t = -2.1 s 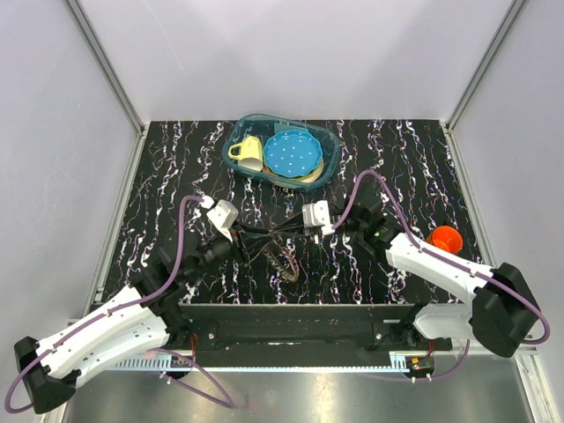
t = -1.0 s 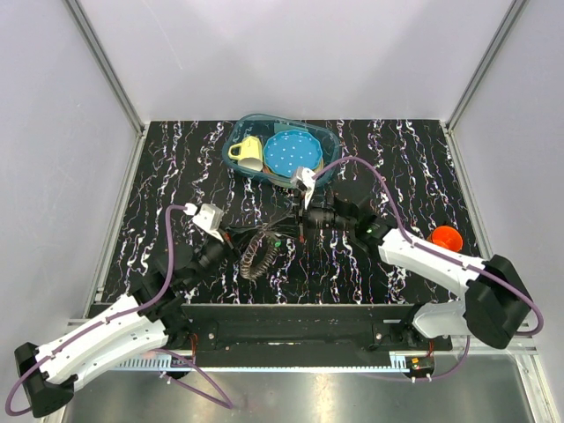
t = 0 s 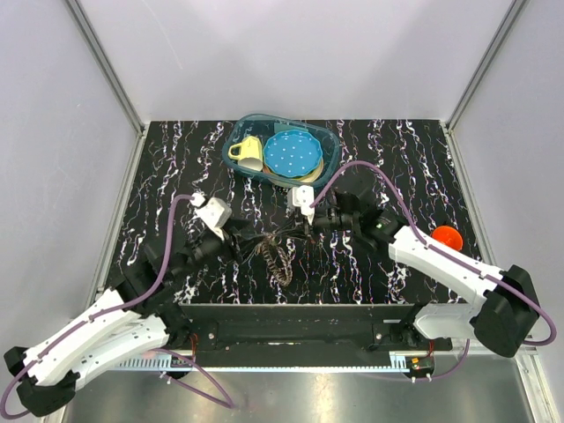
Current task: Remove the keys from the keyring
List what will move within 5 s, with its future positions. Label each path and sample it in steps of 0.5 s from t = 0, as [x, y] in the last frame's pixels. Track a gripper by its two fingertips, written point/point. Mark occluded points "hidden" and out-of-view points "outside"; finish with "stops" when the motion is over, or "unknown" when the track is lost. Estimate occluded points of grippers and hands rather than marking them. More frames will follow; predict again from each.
large metal keyring disc with small rings and colored tags: [276, 259] [285, 253] [280, 256] [275, 256] [270, 257] [280, 250] stops
left gripper: [254, 225]/[264, 240] [269, 240]/[268, 254] [273, 241]/[269, 249] [266, 239]/[265, 243] [263, 239]/[261, 243] [263, 234]/[263, 245] [270, 229]/[272, 241] [275, 228]/[277, 238] [273, 224]/[275, 234] stops
right gripper: [275, 232]/[277, 235] [277, 234]/[278, 238] [278, 236]/[279, 240] [270, 235]/[272, 239] [267, 236]/[269, 240] [275, 227]/[277, 231] [277, 222]/[279, 225] stops

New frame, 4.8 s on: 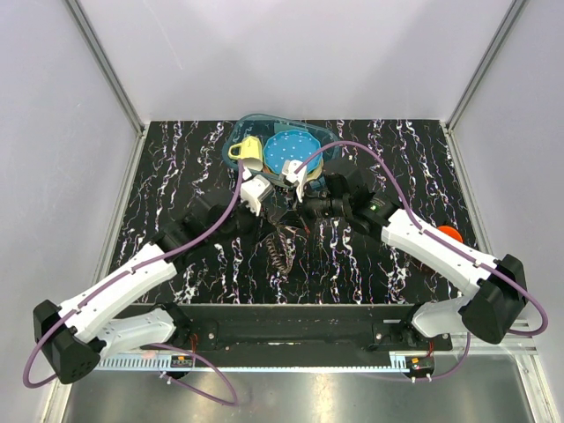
large metal keyring disc with small rings and colored tags: [279, 249] [279, 249] [274, 248] [270, 248] [264, 251] [237, 244] [236, 245] [235, 244] [237, 245] [227, 239] [220, 236]
small silver key: hidden hidden hidden [297, 275] [311, 288] [311, 288] [311, 288] [309, 283] [338, 250] [363, 230] [368, 227]
left gripper: [274, 224]/[274, 230] [272, 227]/[271, 232] [269, 229]/[268, 233] [267, 230]/[266, 234] [255, 231]/[252, 235] [227, 230]/[223, 235] [225, 230]/[221, 235] [224, 229]/[220, 235] [226, 233]/[221, 239] [214, 231]/[208, 235] [205, 219]/[192, 223]
right gripper: [277, 220]/[279, 224] [277, 222]/[279, 226] [275, 228]/[277, 231] [274, 232]/[276, 236] [290, 221]/[294, 225] [313, 252]/[322, 258] [314, 276]/[321, 281] [312, 279]/[318, 284] [341, 246]/[346, 252] [361, 221]/[370, 230] [354, 202]/[368, 212]

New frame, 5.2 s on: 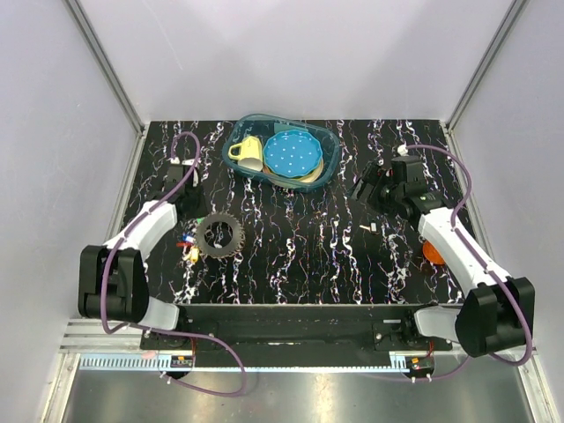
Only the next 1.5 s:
left gripper: [204, 214]/[188, 219] [224, 202]/[209, 216] [238, 214]/[218, 240] [240, 218]/[219, 246]
right gripper: [350, 195]/[364, 204] [351, 197]/[372, 211] stops

